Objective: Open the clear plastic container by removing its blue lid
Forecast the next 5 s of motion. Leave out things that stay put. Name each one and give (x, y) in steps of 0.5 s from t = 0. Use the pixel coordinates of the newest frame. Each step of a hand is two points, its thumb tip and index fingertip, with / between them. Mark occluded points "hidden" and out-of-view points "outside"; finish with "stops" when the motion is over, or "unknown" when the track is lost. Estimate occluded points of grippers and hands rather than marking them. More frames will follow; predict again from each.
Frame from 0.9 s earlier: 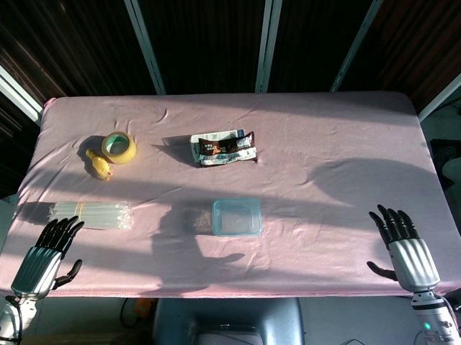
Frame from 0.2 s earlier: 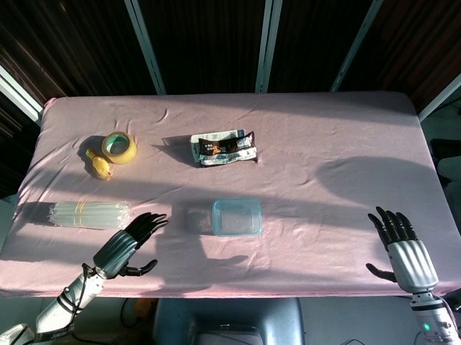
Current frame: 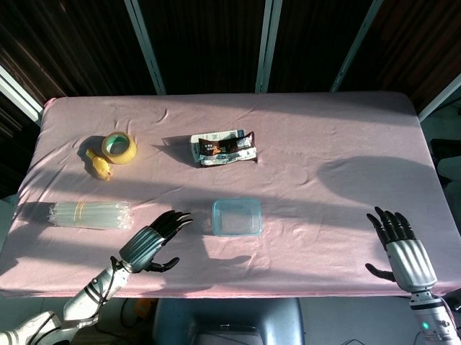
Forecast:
blue plastic lid: (237, 217) (237, 217) (237, 217) (238, 216) (241, 216) (251, 226) (254, 232) (252, 233) stops
clear plastic container: (237, 218) (237, 218) (237, 218) (238, 216) (241, 217) (250, 227) (253, 233) (251, 234) stops
left robot hand: (179, 259)/(193, 220) (211, 244)/(227, 209) (220, 240)/(233, 205) (226, 237)/(239, 201) (231, 236)/(243, 199) (239, 245)/(253, 208) (241, 250)/(256, 214) (239, 251)/(255, 214) stops
right robot hand: (366, 265)/(367, 214) (370, 266)/(372, 215) (370, 270)/(370, 218) (370, 269)/(369, 218) (367, 269)/(365, 218) (334, 266)/(322, 224) (291, 261)/(282, 241) (272, 259)/(267, 247) (268, 257)/(266, 247) stops

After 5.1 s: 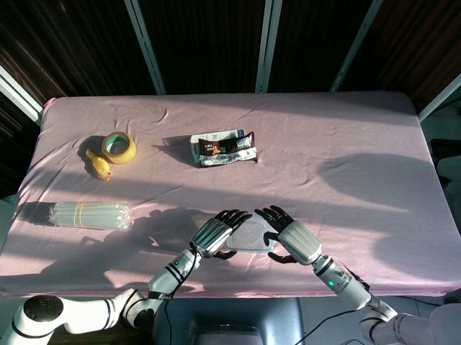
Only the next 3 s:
blue plastic lid: (249, 232) (249, 232) (252, 234) (254, 230) (266, 221) (290, 208) (295, 208)
clear plastic container: (249, 233) (247, 233) (249, 238) (248, 237) (239, 234) (226, 231) (222, 229)
left robot hand: (236, 252)/(252, 215) (235, 252)/(251, 216) (236, 257)/(253, 221) (234, 252)/(250, 217) (220, 242)/(235, 205) (192, 234)/(205, 198) (150, 238)/(160, 202)
right robot hand: (269, 254)/(267, 244) (266, 248)/(266, 240) (263, 243)/(265, 238) (265, 239)/(271, 240) (278, 230)/(283, 233) (300, 217)/(305, 220) (307, 226)/(299, 204)

